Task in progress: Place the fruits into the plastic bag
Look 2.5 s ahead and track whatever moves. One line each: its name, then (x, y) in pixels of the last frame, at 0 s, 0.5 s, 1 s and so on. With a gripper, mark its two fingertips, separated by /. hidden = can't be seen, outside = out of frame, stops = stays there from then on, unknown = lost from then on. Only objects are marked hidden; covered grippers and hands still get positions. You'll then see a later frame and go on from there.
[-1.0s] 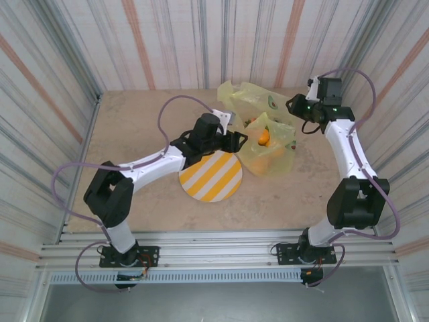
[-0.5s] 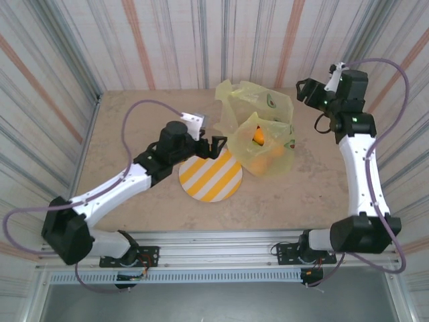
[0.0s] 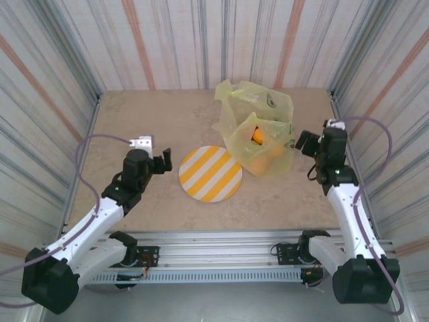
robot's left gripper: (144, 150)/(169, 150) (119, 160)/(142, 154) (130, 154)/(153, 154) (133, 151)/(155, 152) stops
robot's right gripper: (302, 133)/(327, 142) (298, 152)/(321, 161) (292, 150)/(315, 156) (292, 145)/(315, 151) (290, 148)/(312, 153) (289, 147)/(311, 151)

